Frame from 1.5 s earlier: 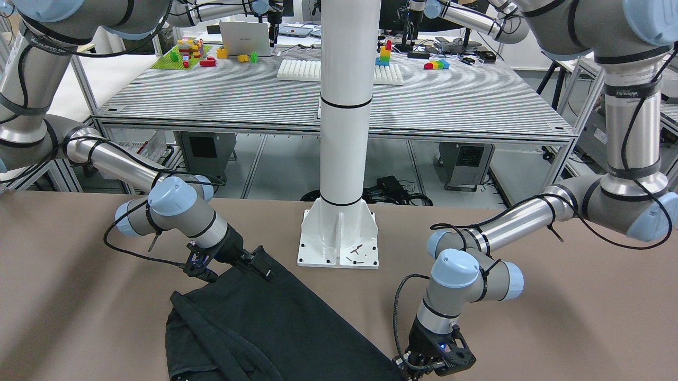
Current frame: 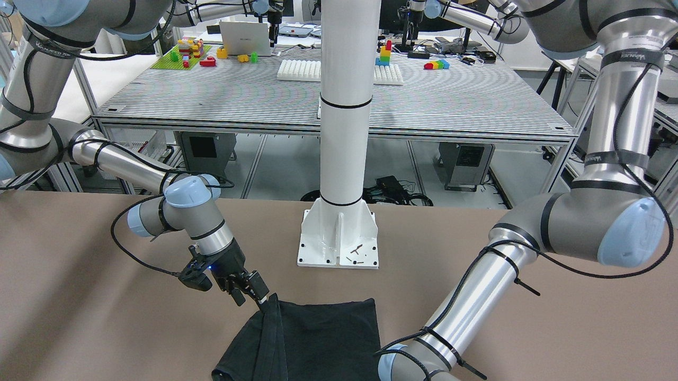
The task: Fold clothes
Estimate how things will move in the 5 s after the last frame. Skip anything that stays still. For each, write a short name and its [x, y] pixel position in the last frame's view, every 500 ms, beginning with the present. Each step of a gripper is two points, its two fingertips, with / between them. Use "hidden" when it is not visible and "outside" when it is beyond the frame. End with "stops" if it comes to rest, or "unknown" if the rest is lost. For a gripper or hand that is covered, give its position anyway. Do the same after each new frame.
left gripper: [262, 307]/[269, 300] [263, 305]/[274, 300] [264, 302]/[279, 300] [265, 301]/[283, 301] [268, 301]/[281, 301] [268, 301]/[276, 301] [264, 301]/[267, 301] [253, 296]/[256, 296] [241, 292]/[254, 292] [230, 291]/[265, 290] [230, 291]/[265, 290]

